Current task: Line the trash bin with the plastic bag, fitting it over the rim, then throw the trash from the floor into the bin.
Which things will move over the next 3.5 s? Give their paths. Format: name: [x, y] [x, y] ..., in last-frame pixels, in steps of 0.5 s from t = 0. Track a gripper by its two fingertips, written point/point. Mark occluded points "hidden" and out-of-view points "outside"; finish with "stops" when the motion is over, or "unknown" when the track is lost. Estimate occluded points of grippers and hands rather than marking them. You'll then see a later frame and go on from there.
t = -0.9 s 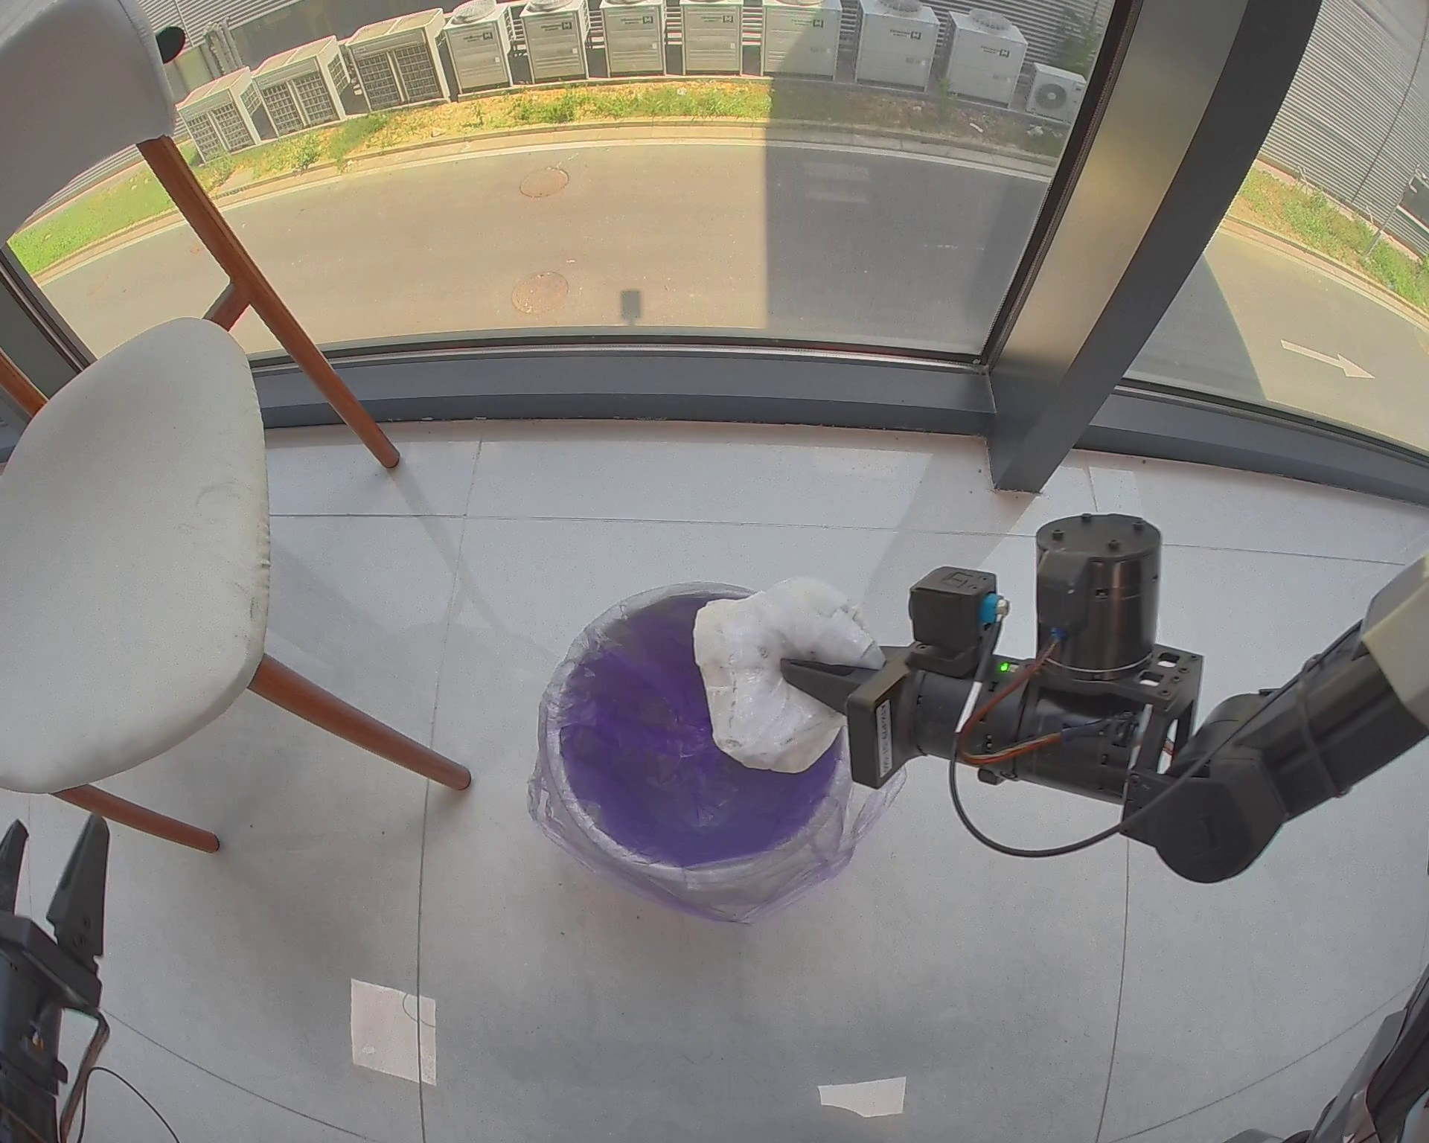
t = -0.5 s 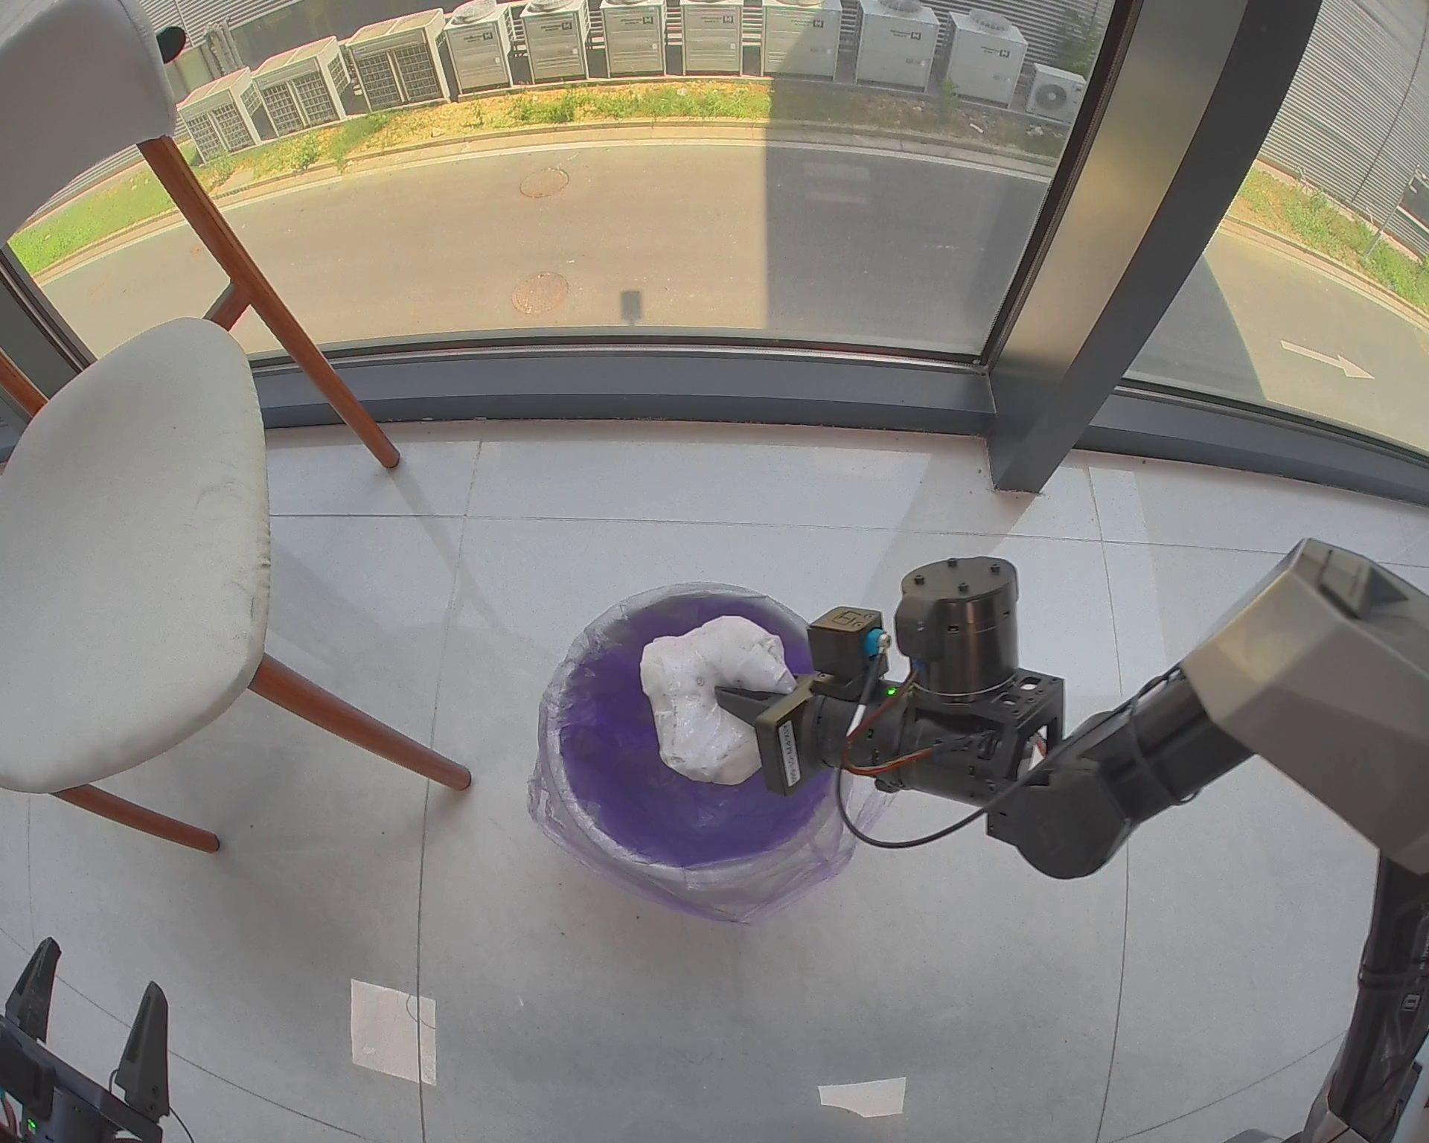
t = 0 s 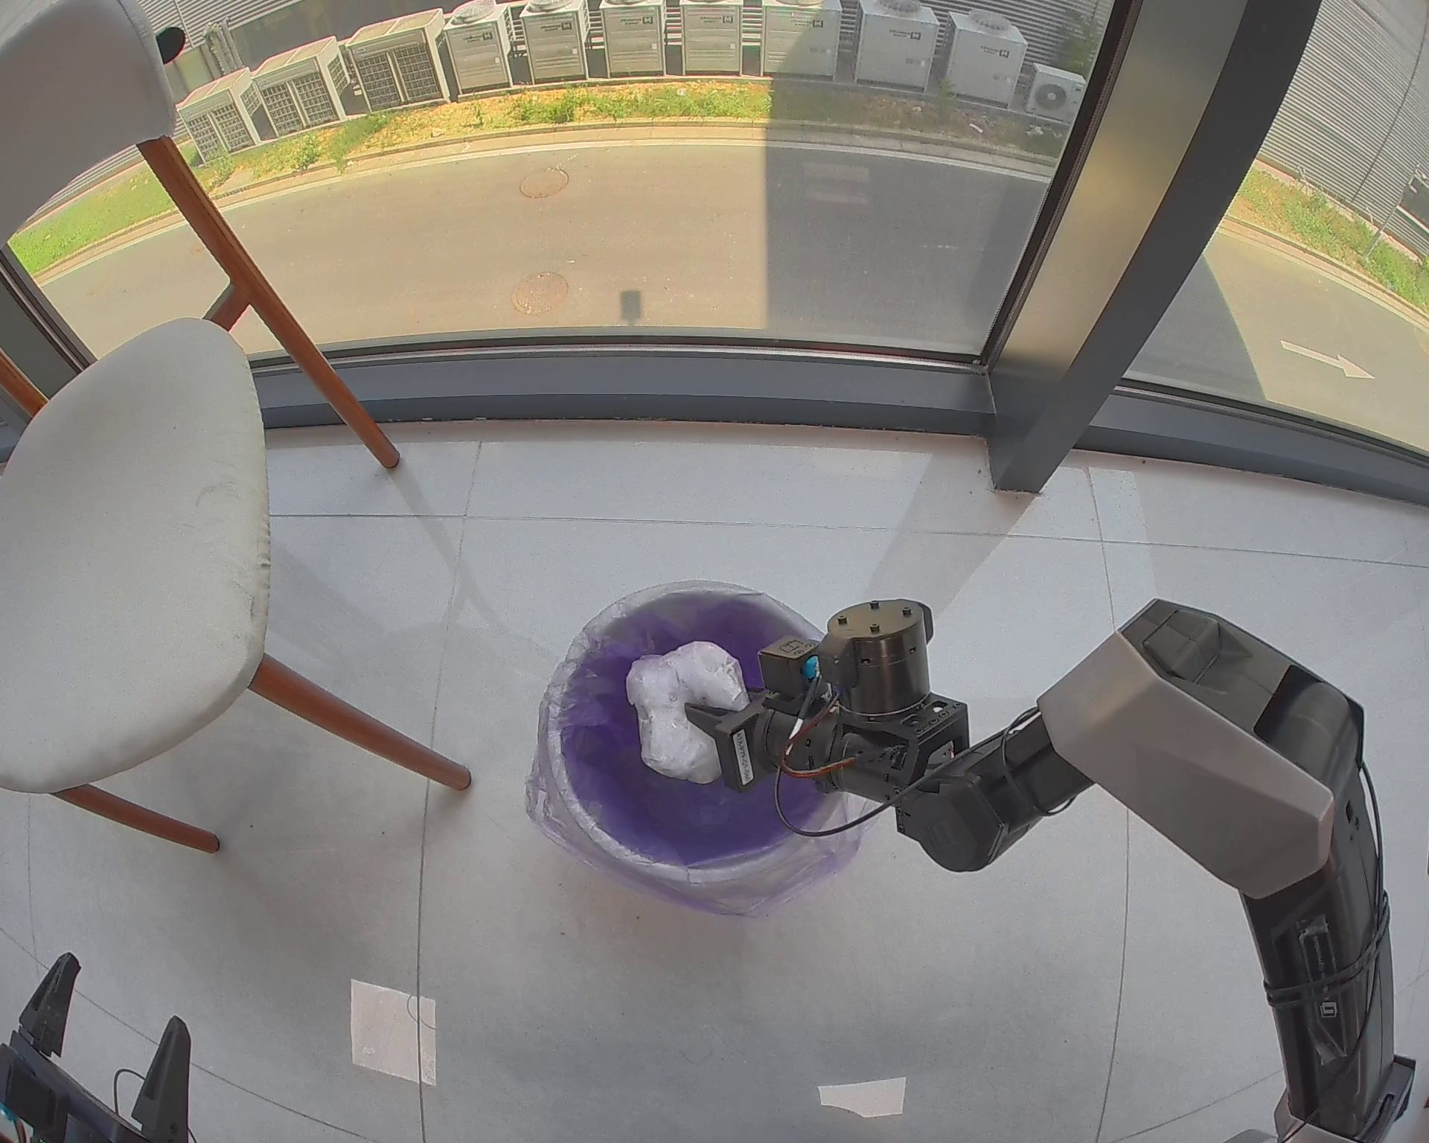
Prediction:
crumpled white tissue: [685, 710] [694, 741] stops
robot's left gripper: [80, 962]/[183, 1022] [50, 947]/[147, 992] [58, 953]/[160, 1003] [71, 959]/[175, 1016] stops
robot's right gripper: [692, 704]/[712, 692] [637, 647]/[734, 601] [936, 524]/[1040, 504] [1286, 625]/[1358, 604] [1358, 907]/[1428, 848] [1315, 982]/[1394, 910] [1347, 952]/[1420, 905] [1347, 953]/[1420, 905]

